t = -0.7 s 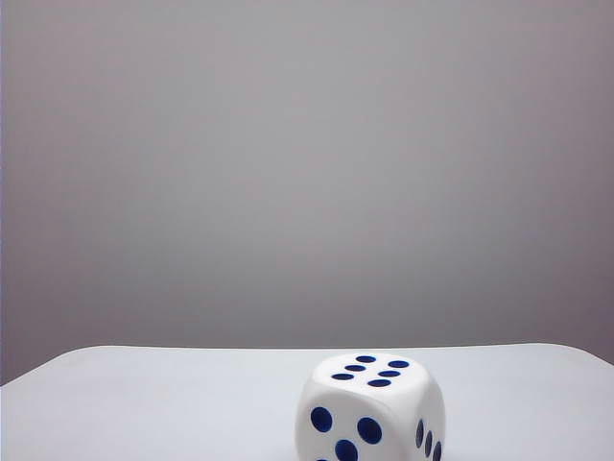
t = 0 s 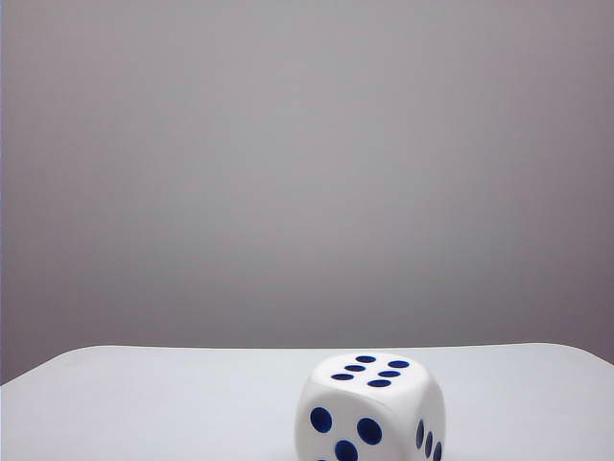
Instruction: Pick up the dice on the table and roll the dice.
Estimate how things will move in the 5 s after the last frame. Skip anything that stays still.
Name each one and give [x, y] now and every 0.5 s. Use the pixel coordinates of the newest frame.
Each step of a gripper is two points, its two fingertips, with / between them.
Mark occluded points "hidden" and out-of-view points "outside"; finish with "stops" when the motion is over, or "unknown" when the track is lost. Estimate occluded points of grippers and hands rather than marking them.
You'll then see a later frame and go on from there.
large white dice: [370, 427] [370, 427] [370, 427] [370, 427] [370, 427] [359, 424] [344, 384] [312, 291] [245, 369] [91, 418] [90, 424]
robot's left gripper: outside outside [55, 102]/[55, 102] [143, 189]/[143, 189] [148, 194]/[148, 194] [152, 193]/[152, 193] [152, 193]/[152, 193] [179, 159]/[179, 159] [180, 158]/[180, 158] [93, 176]/[93, 176] outside
robot's right gripper: outside outside [506, 206]/[532, 215] [389, 314]/[481, 347] [361, 328]/[455, 369] [349, 376]/[447, 430] [361, 378]/[382, 393] [332, 230]/[348, 239] [303, 59]/[366, 104] [364, 65]/[426, 97] [385, 28]/[438, 86]

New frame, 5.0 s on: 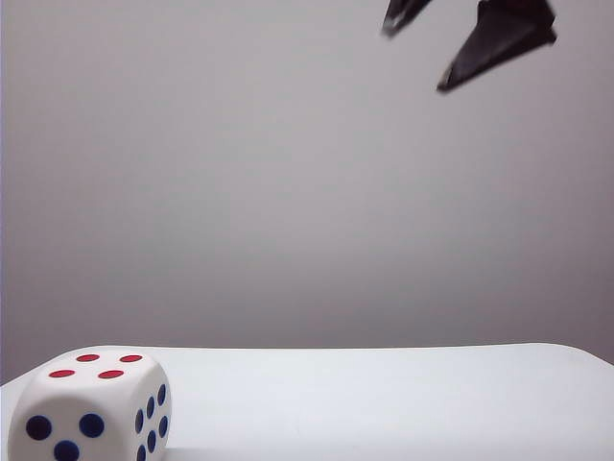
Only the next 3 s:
robot's right gripper: [385, 28]/[438, 86] outside/[537, 11] outside outside outside outside outside

